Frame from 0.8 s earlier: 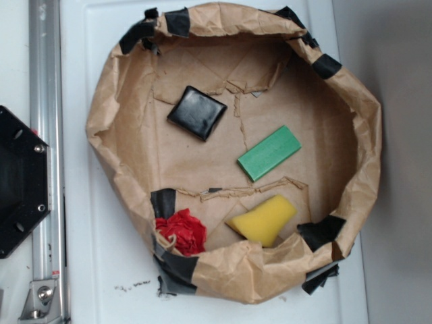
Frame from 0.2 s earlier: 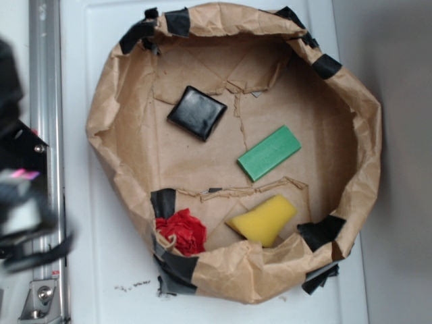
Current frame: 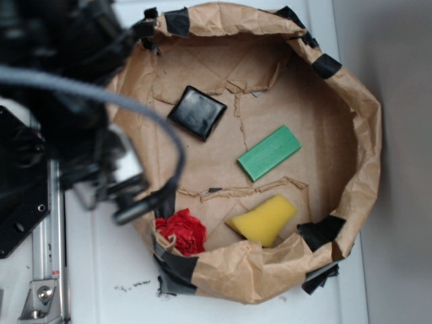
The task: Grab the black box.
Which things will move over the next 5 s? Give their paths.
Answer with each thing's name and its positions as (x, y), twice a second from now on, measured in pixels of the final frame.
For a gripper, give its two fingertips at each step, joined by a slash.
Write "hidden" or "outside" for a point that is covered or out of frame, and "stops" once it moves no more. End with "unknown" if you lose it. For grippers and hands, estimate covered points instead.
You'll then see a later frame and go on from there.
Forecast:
black robot gripper: (125, 161)/(123, 62) (178, 152)/(184, 73) (167, 136)/(183, 67) (157, 130)/(177, 62) (169, 132)/(196, 71) (181, 132)/(214, 78) (179, 126)/(211, 72) (181, 127)/(213, 76) (183, 128)/(214, 80) (188, 130)/(215, 86) (188, 129)/(213, 87)

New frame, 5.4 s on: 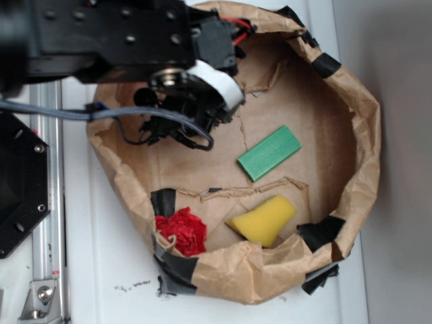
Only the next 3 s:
black robot gripper: (181, 122)/(206, 81) (165, 116)/(191, 68) (167, 127)/(196, 72) (175, 135)/(206, 79) (183, 138)/(209, 89) (184, 135)/(206, 95) (190, 161)/(197, 117)

